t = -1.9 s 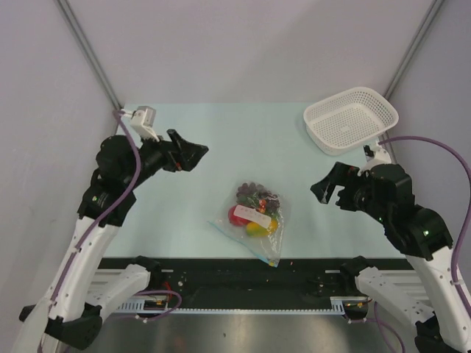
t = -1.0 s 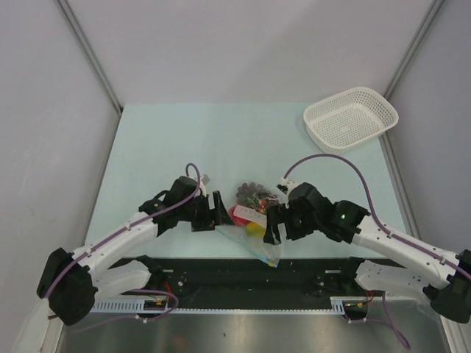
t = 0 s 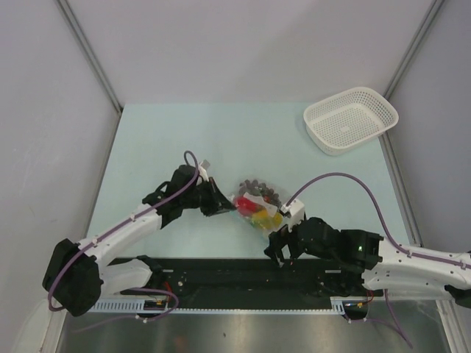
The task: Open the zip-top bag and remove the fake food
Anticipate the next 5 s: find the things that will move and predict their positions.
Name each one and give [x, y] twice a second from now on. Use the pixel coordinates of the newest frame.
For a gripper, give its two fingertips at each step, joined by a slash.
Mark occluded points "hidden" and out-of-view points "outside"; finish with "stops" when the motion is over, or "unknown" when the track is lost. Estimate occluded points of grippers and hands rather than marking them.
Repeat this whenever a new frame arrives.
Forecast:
clear zip-top bag: [259, 210] [266, 192] [261, 189] [261, 192] [259, 194] [254, 195] [250, 196] [251, 199] [251, 200] [255, 199] [268, 196]
red pomegranate: [246, 206] [255, 186] [252, 186] [250, 184] [250, 190] [244, 197] [240, 201] [239, 199] [240, 199] [243, 199] [254, 197]
yellow-green mango: [266, 218] [277, 199] [275, 194] [273, 199] [275, 200] [271, 199] [267, 198] [266, 202] [267, 204] [271, 204] [282, 197]
green cucumber: hidden hidden [258, 200] [260, 206] [263, 207] [261, 210] [258, 213] [253, 215] [252, 216] [256, 216] [269, 212]
purple grape bunch: [259, 191] [259, 191] [253, 196] [261, 203] [259, 202] [255, 205] [251, 207] [252, 213] [253, 213] [256, 214] [267, 213]
robot's left gripper: [235, 208]/[235, 208] [247, 174]/[247, 174] [238, 172]/[249, 166] [247, 153]/[259, 172] [272, 177]/[272, 184] [264, 185]/[264, 185] [265, 186]/[265, 186] [269, 175]/[273, 188] [278, 182]/[279, 183] [278, 183]/[278, 183] [245, 178]/[245, 178]
robot's right gripper: [265, 250]/[284, 233] [277, 216]/[298, 201] [293, 187]/[294, 187] [278, 186]/[279, 185] [279, 189]/[280, 188] [283, 190]/[288, 183] [279, 184]/[283, 178] [277, 185]/[277, 185] [276, 186]/[276, 186] [272, 187]/[272, 187] [290, 173]/[290, 173]

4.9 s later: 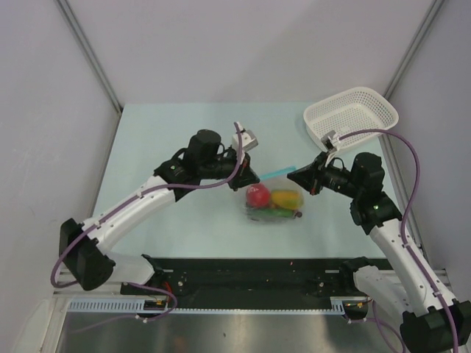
clear zip-top bag: [272, 196] [258, 193] [249, 188] [259, 194] [261, 199] [260, 198] [260, 198] [259, 196] [260, 191] [251, 186] [249, 185]
red pomegranate: [258, 196] [244, 202] [238, 204] [245, 207] [251, 206] [252, 206] [252, 206] [250, 205] [251, 205] [244, 204] [244, 203]
yellow-green mango: [286, 199] [270, 193] [259, 184] [269, 188] [270, 189] [268, 189] [266, 189] [264, 188] [263, 184] [248, 178] [243, 179]
green cucumber: [272, 213] [262, 210] [258, 201] [264, 203] [267, 205] [268, 205] [268, 204] [263, 202] [261, 198] [252, 190] [251, 189]
purple grape bunch: [271, 213] [254, 214] [244, 213] [245, 213] [248, 213] [249, 213] [249, 213] [246, 213] [245, 214] [239, 214] [235, 214]
red-orange berry cluster with leaves: [272, 205] [257, 202] [248, 196] hidden hidden hidden hidden hidden [249, 197] [241, 196] [237, 196]
robot's left gripper: [258, 179]/[258, 179] [220, 197]/[220, 197] [218, 204]/[218, 204] [245, 205]/[245, 205] [247, 212]/[247, 212] [248, 214]/[248, 214] [249, 213]/[249, 213] [254, 182]/[266, 188] [264, 181]/[264, 181] [235, 168]/[235, 168] [249, 170]/[249, 170]
robot's right gripper: [289, 174]/[289, 174] [283, 171]/[283, 171] [262, 151]/[262, 151] [279, 165]/[294, 171] [281, 176]/[300, 185] [277, 175]/[291, 187] [268, 183]/[280, 191] [272, 187]/[272, 187] [276, 185]/[276, 185] [269, 184]/[273, 185] [267, 174]/[273, 173]

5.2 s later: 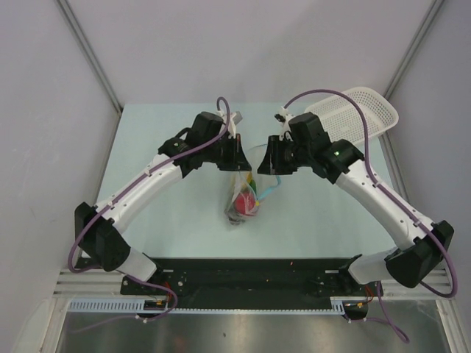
clear zip-top bag: [249, 185] [247, 193] [245, 200] [247, 199] [251, 196] [252, 197] [252, 197] [252, 197] [247, 195] stops
red pomegranate: [245, 203] [248, 206] [251, 209] [256, 200] [299, 144] [330, 132] [336, 131] [338, 118] [338, 111] [338, 113] [341, 116]
yellow-green mango: [244, 180] [248, 181] [248, 190] [248, 188] [251, 193] [252, 193] [252, 193] [252, 192] [250, 187] stops
green cucumber: [252, 189] [250, 194] [247, 200] [248, 202] [254, 204] [255, 204] [255, 204] [255, 204] [251, 201] [251, 199] [248, 202]
robot's left gripper: [250, 168]/[250, 168] [247, 168]/[247, 168] [243, 177]/[243, 177] [244, 178]/[244, 178] [243, 180]/[243, 180] [244, 184]/[244, 184] [245, 186]/[245, 186] [247, 184]/[247, 184] [249, 178]/[249, 178] [248, 173]/[248, 173] [251, 174]/[251, 174]
robot's right gripper: [259, 171]/[264, 170] [245, 194]/[257, 194] [241, 205]/[259, 204] [247, 198]/[260, 196] [290, 137]/[304, 141] [329, 124]/[340, 131] [327, 127]/[345, 136] [280, 155]/[299, 156] [252, 189]/[258, 188] [249, 189]/[259, 187] [240, 191]/[256, 186]

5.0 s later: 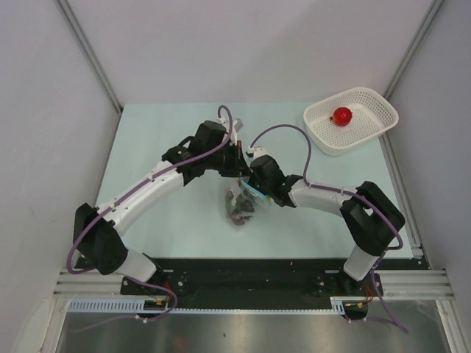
clear zip-top bag: [245, 197] [246, 197] [260, 209] [270, 215] [264, 202] [252, 185] [247, 187] [249, 187] [251, 189] [249, 191] [248, 199]
yellow-green mango: [249, 187] [247, 189] [250, 187] [253, 171] [267, 138] [324, 113] [337, 131] stops
green cucumber: [248, 202] [248, 203] [267, 218] [278, 223] [266, 207] [252, 187] [247, 189] [249, 189] [256, 191] [255, 192] [253, 200]
purple grape bunch: [238, 213] [237, 213] [252, 230] [265, 237] [263, 223] [238, 213] stops
red-orange berry cluster with leaves: [238, 200] [238, 202] [255, 217] [268, 221] [262, 208] [244, 188] [242, 193] [243, 193] [247, 192] [247, 191] [241, 197]
robot's left gripper: [251, 174]/[251, 174] [250, 176]/[250, 176] [242, 180]/[242, 180] [245, 180]/[245, 180] [248, 181]/[248, 181] [240, 173]/[240, 173] [245, 177]/[245, 177] [245, 175]/[245, 175] [245, 173]/[245, 173] [248, 173]/[248, 173] [249, 181]/[249, 181]
robot's right gripper: [240, 191]/[256, 186] [244, 193]/[254, 191] [253, 207]/[263, 205] [255, 194]/[265, 192] [247, 153]/[257, 151] [316, 126]/[326, 131] [331, 137]/[340, 143] [317, 141]/[335, 150] [264, 161]/[269, 161] [249, 175]/[253, 175] [251, 188]/[255, 188]

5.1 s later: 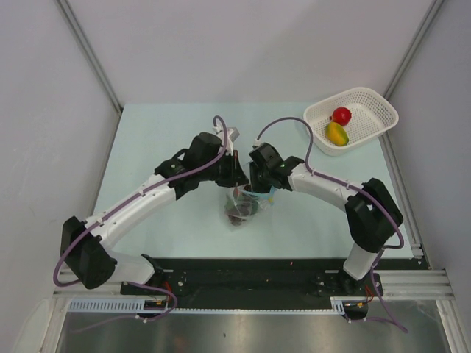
clear zip-top bag: [247, 200] [243, 203] [243, 203] [255, 185] [260, 182] [262, 182] [264, 182] [259, 179] [243, 201] stops
green cucumber: [252, 201] [250, 199] [249, 196] [253, 181] [255, 175] [256, 174] [259, 174] [257, 174] [254, 187] [261, 166] [340, 121]
purple grape bunch: [235, 214] [234, 215] [234, 214] [243, 204] [256, 200] [258, 200] [260, 200] [255, 200] [230, 229] stops
red-orange berry cluster with leaves: [240, 199] [237, 202] [236, 202] [250, 191] [260, 188] [260, 188] [260, 188] [258, 189] [238, 207] [239, 204] [242, 205]
robot's left gripper: [248, 181]/[248, 181] [247, 186]/[247, 186] [243, 194]/[243, 194] [243, 195]/[243, 195] [248, 197]/[248, 197] [257, 199]/[257, 199] [252, 198]/[252, 198] [247, 189]/[247, 189] [232, 177]/[232, 177] [233, 180]/[233, 180] [241, 185]/[241, 185]
robot's right gripper: [252, 191]/[257, 191] [246, 197]/[257, 196] [249, 199]/[249, 199] [251, 185]/[253, 185] [253, 181]/[255, 182] [250, 176]/[253, 177] [255, 176]/[257, 178] [248, 182]/[250, 182] [255, 193]/[257, 192] [257, 171]/[259, 170] [346, 128]/[348, 130]

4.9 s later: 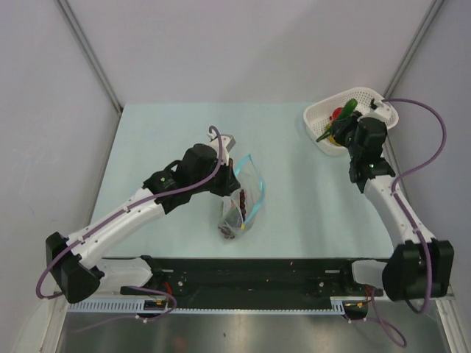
clear zip-top bag: [242, 198] [246, 199] [249, 200] [253, 198] [254, 194] [254, 196] [252, 197] [249, 202] [246, 207] [246, 207] [249, 199]
green cucumber: [339, 119] [342, 128] [343, 139] [348, 140] stops
purple grape bunch: [228, 228] [229, 227] [229, 227] [233, 225] [240, 220] [240, 220] [241, 220] [242, 218] stops
red-orange berry cluster with leaves: [241, 204] [245, 205] [248, 205] [250, 202] [255, 199] [255, 197] [253, 197] [249, 200] [247, 203] [245, 202] [248, 189]
robot's left gripper: [239, 185]/[239, 185] [247, 186]/[247, 186] [249, 185]/[249, 185] [250, 179]/[250, 179] [253, 177]/[253, 177] [256, 177]/[256, 177] [250, 180]/[250, 180] [244, 183]/[244, 183] [240, 188]/[240, 188] [239, 189]/[239, 189] [234, 188]/[234, 188]
robot's right gripper: [335, 124]/[338, 125] [356, 132]/[359, 135] [342, 127]/[356, 139] [280, 149]/[289, 150] [257, 181]/[259, 181] [253, 183]/[254, 183] [249, 186]/[253, 187] [244, 191]/[253, 192] [235, 194]/[246, 194] [238, 194]/[242, 194] [240, 182]/[244, 181]

